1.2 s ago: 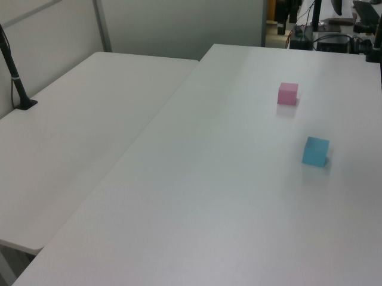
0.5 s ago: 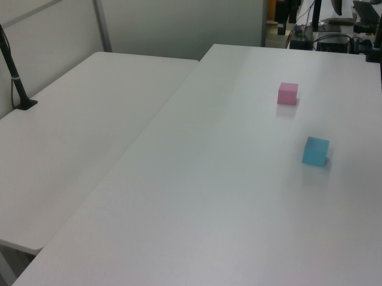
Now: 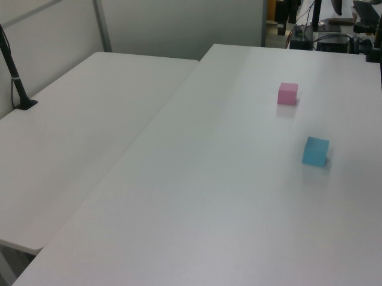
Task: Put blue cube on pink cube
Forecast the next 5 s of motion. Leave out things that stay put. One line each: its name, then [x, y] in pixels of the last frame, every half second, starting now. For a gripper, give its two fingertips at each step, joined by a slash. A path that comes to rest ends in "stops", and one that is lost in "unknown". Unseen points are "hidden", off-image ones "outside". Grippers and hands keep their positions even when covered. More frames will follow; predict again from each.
blue cube: [316, 151] [316, 151] [316, 151] [316, 151] [316, 151] [316, 151] [317, 152] [317, 147] [316, 122] [310, 84] [296, 59]
gripper: [292, 24]/[282, 36] [300, 28]/[291, 40] [329, 42]/[326, 55] [335, 66]/[331, 81] [324, 125]/[320, 142] [322, 139]/[316, 157] [321, 136]/[316, 154] [318, 144]/[315, 155] [318, 117]/[315, 129] [315, 68]/[311, 77] [297, 52]/[294, 60]

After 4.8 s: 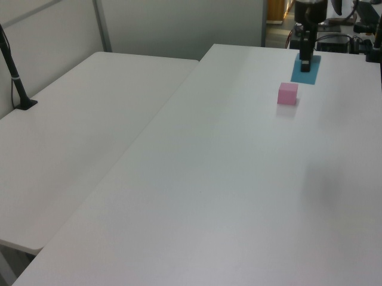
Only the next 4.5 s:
blue cube: [306, 69] [286, 49] [282, 56] [285, 63] [291, 73] [289, 79] stops
gripper: [307, 62]/[304, 71] [288, 44]/[285, 51] [285, 51]/[282, 58] [288, 57]/[284, 64] [294, 68]/[291, 75] [291, 73]/[289, 81] [292, 69]/[287, 81] [287, 46]/[281, 58] [281, 41]/[271, 54] [291, 35]/[280, 47]

